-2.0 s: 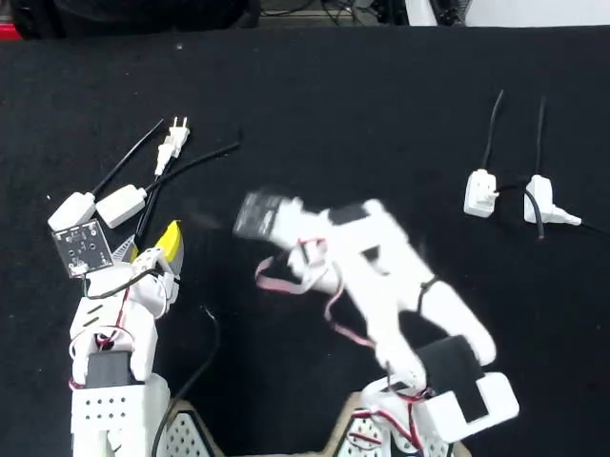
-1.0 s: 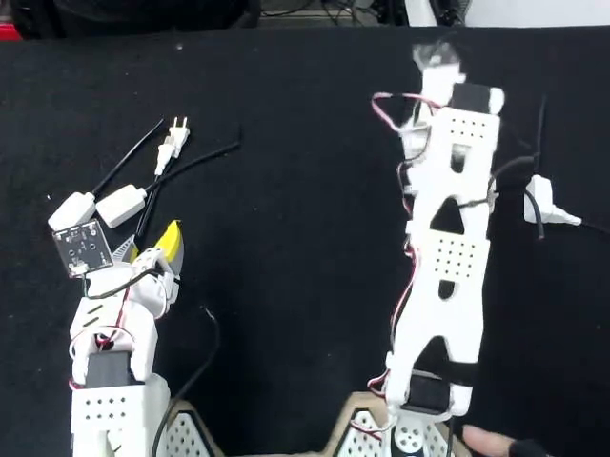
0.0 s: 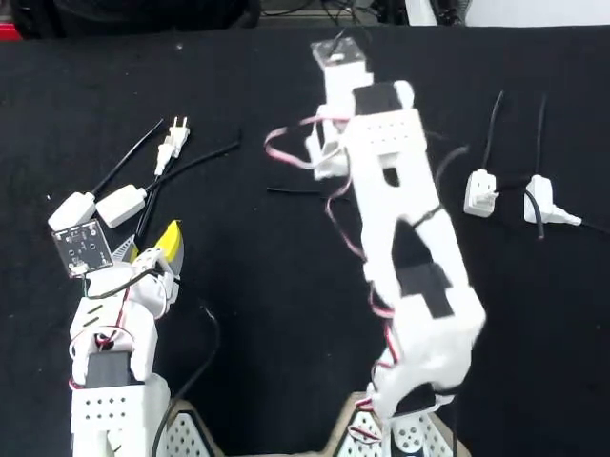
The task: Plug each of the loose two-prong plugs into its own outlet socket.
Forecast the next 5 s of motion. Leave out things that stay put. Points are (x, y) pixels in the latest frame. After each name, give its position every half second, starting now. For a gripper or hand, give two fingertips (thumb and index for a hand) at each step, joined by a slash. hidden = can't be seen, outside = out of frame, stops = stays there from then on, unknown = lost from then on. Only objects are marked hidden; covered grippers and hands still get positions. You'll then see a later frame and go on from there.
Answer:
white outlet socket with black cord: (121, 205) (121, 205) (121, 205) (121, 205) (121, 205) (119, 206) (112, 208) (109, 211) (114, 201) (133, 209) (189, 264)
white two-prong plug with black cord: (165, 155) (165, 155) (165, 155) (165, 155) (165, 155) (163, 154) (152, 152) (146, 150) stops
left gripper: (175, 221)/(135, 236) (173, 230)/(132, 243) (160, 228)/(119, 236) (139, 213)/(96, 210) (139, 211)/(92, 197) (147, 211)/(101, 193) (136, 213)/(99, 197) (128, 220)/(97, 203) (129, 210)/(102, 193) (148, 215)/(122, 199) (209, 265)/(179, 251)
right gripper: (329, 167)/(361, 158) (299, 240)/(327, 226) (286, 268)/(313, 252) (289, 276)/(316, 260) (290, 277)/(316, 261) (290, 277)/(316, 261) (290, 277)/(316, 261) (290, 277)/(316, 261) (290, 277)/(316, 261) (303, 270)/(331, 256) (330, 259)/(359, 249)

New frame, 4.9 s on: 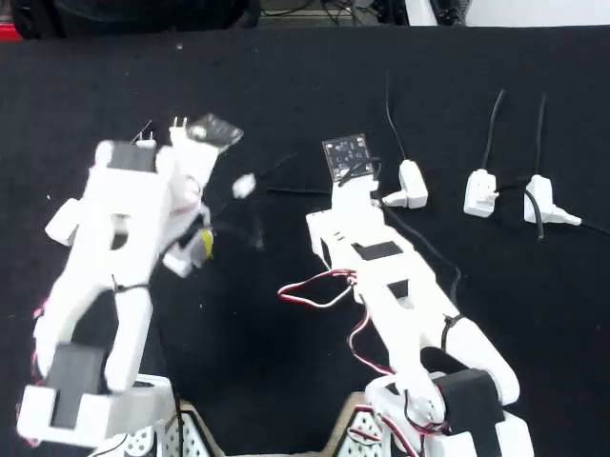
white outlet socket with black cord: (187, 254) (195, 302) (195, 302) (231, 309) (236, 313) (231, 318) (225, 324) (236, 313) (256, 290) (258, 283) (258, 283)
left gripper: (206, 257)/(177, 242) (221, 299)/(185, 288) (184, 289)/(148, 281) (216, 315)/(183, 301) (233, 278)/(211, 274) (211, 271)/(192, 269) (181, 276)/(162, 273) (207, 290)/(189, 284) (268, 307)/(248, 298) (250, 277)/(222, 268) (191, 214)/(164, 208)
right gripper: (330, 259)/(359, 249) (330, 259)/(359, 249) (331, 259)/(360, 249) (333, 257)/(363, 248) (347, 254)/(377, 247) (350, 253)/(380, 247) (350, 253)/(380, 247) (352, 253)/(382, 246) stops

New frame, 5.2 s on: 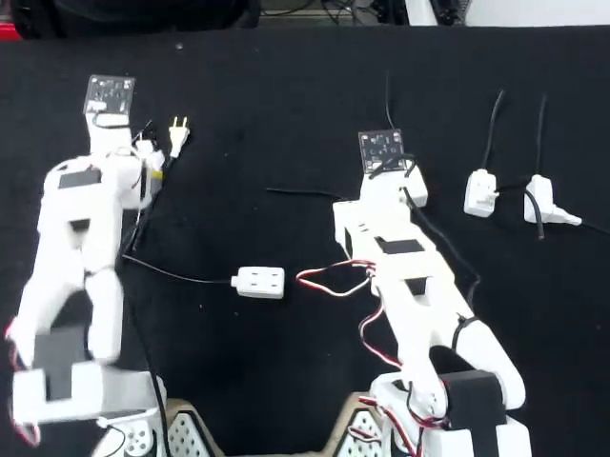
white two-prong plug with black cord: (146, 150) hidden hidden hidden hidden hidden (148, 164) (167, 219) hidden (306, 300) (305, 300)
left gripper: (160, 183)/(136, 179) (165, 153)/(138, 151) (164, 141)/(137, 141) (165, 144)/(139, 142) (166, 146)/(140, 144) (162, 145)/(140, 143) (163, 153)/(146, 152) (211, 213)/(193, 210) (305, 264)/(285, 255) (276, 243)/(246, 236) (196, 218)/(167, 219)
right gripper: (355, 251)/(385, 245) (355, 251)/(385, 245) (355, 251)/(385, 245) (355, 251)/(385, 245) (355, 251)/(385, 245) (355, 251)/(385, 245) (355, 250)/(386, 243) (376, 251)/(407, 247) (448, 281)/(481, 287) (402, 305)/(433, 303) (323, 326)/(352, 313)
hand on the left: outside (53, 423)/(78, 449) (56, 401)/(98, 439) outside outside outside outside outside outside outside outside

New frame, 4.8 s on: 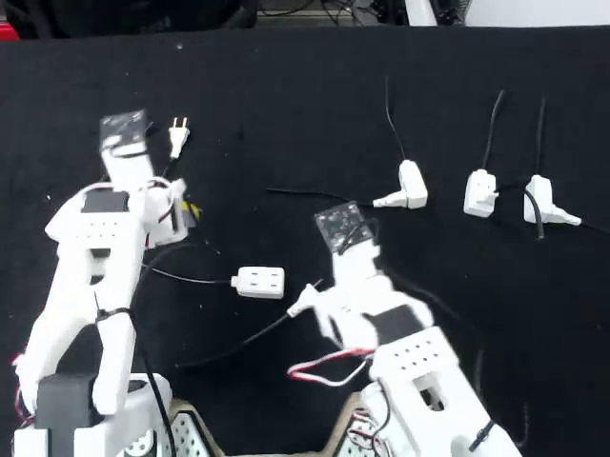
white two-prong plug with black cord: (305, 300) hidden hidden (286, 298) (278, 306) (269, 312) hidden hidden (362, 308) (355, 309) (350, 304)
left gripper: (196, 215)/(166, 215) (196, 223)/(168, 225) (196, 228)/(170, 233) (196, 228)/(170, 233) (191, 227)/(164, 232) (184, 225)/(157, 230) stops
right gripper: (331, 327)/(360, 313) (312, 324)/(341, 312) (293, 319)/(321, 307) (287, 306)/(309, 291) (278, 313)/(299, 297) (263, 321)/(282, 306) (293, 305)/(310, 292) (356, 271)/(368, 256) (366, 301)/(375, 282) (350, 319)/(360, 301) (344, 313)/(355, 295)

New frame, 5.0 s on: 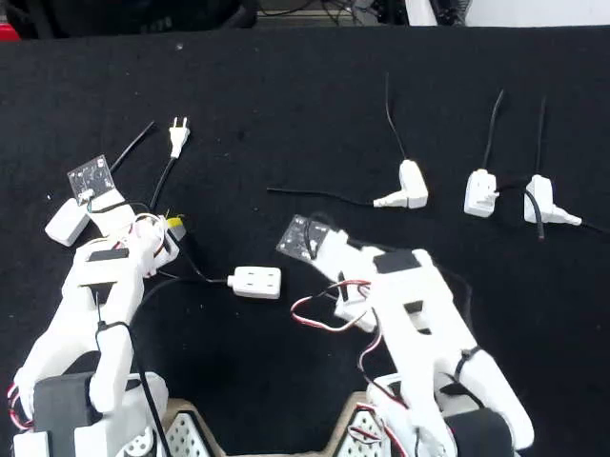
white two-prong plug with black cord: (350, 304) (335, 319) (339, 344) (338, 333) (343, 311) (347, 288) (344, 290) (356, 285) (350, 293) stops
right gripper: (344, 313)/(355, 295) (330, 328)/(339, 309) (332, 352)/(340, 334) (332, 342)/(339, 324) (336, 320)/(345, 302) (340, 298)/(350, 280) (336, 300)/(349, 283) (350, 294)/(360, 276) (343, 303)/(355, 285) stops

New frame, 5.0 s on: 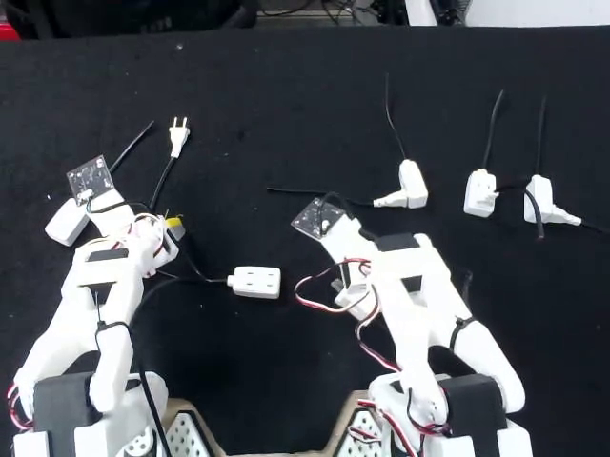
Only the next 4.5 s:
white two-prong plug with black cord: (351, 291) (347, 287) (343, 283) (340, 283) (338, 284) hidden hidden hidden hidden hidden
left gripper: (182, 225)/(155, 230) (182, 225)/(155, 230) (182, 225)/(155, 230) (182, 225)/(155, 230) (181, 222)/(153, 229) (176, 217)/(143, 228) (207, 224)/(164, 230) (231, 236)/(182, 235) stops
right gripper: (345, 301)/(357, 284) (341, 297)/(354, 280) (336, 293)/(350, 277) (332, 292)/(346, 276) (322, 288)/(336, 272) (283, 287)/(296, 271) (253, 292)/(266, 277) stops

